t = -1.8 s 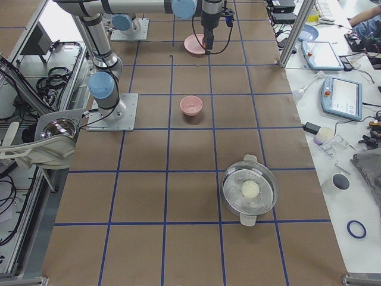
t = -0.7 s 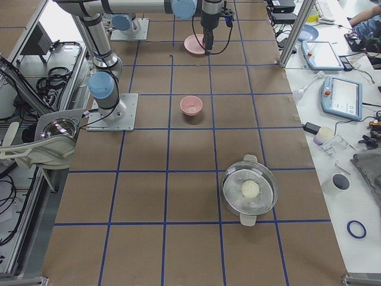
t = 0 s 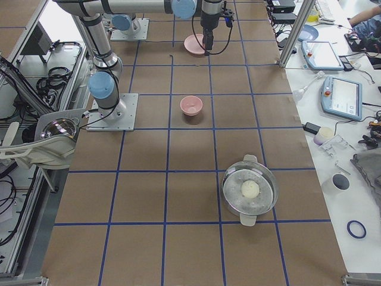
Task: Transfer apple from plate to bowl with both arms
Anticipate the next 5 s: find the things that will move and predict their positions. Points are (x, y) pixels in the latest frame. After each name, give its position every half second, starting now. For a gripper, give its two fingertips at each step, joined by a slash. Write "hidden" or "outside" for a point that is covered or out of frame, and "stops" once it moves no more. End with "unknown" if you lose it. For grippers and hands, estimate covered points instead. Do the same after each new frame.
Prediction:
pink bowl: (191, 105) (191, 105) (191, 105) (191, 105) (191, 105) (191, 105) (191, 105) (191, 105) (191, 105) (191, 104) (194, 90)
robot's right gripper: (205, 44)/(207, 55) (206, 45)/(207, 56) (206, 45)/(208, 56) (206, 45)/(208, 56) (208, 50)/(210, 61) (210, 78)/(213, 92) (200, 99)/(203, 113) (194, 103)/(196, 117) (191, 106)/(193, 118) (193, 112)/(193, 113) (198, 105)/(198, 106)

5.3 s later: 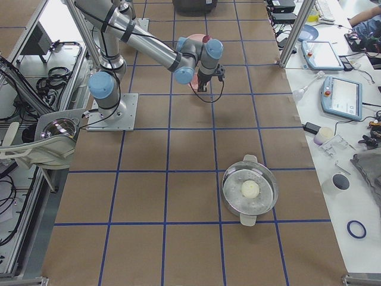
robot's left gripper: outside outside outside outside outside/(209, 4) (207, 21)/(208, 28) (208, 31)/(208, 38) (209, 35)/(209, 42) (211, 36)/(210, 43) (213, 33)/(212, 39) (214, 29)/(214, 35)
robot's right gripper: (199, 91)/(199, 92) (197, 80)/(197, 80) (196, 79)/(196, 82) (202, 67)/(204, 79) (213, 54)/(215, 67) (212, 50)/(213, 63) (208, 46)/(208, 59) (205, 43)/(206, 55) stops

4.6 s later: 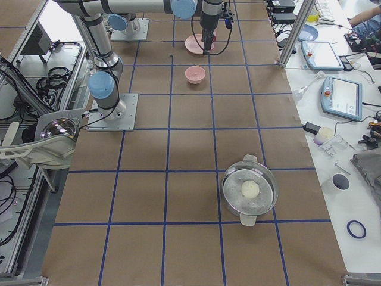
red-yellow apple: (210, 39) (211, 40) (208, 46) (202, 56) (197, 66) (198, 68) (197, 69) (197, 70) (195, 72) (194, 74) (193, 74)
robot's left gripper: (214, 31)/(213, 38) (215, 30)/(214, 36) (208, 43)/(208, 48) (202, 55)/(203, 60) (200, 60)/(201, 65) (201, 62)/(201, 68) (200, 63)/(201, 69) (200, 64)/(201, 69) (200, 61)/(201, 69) (205, 52)/(206, 58) (210, 21)/(211, 27)

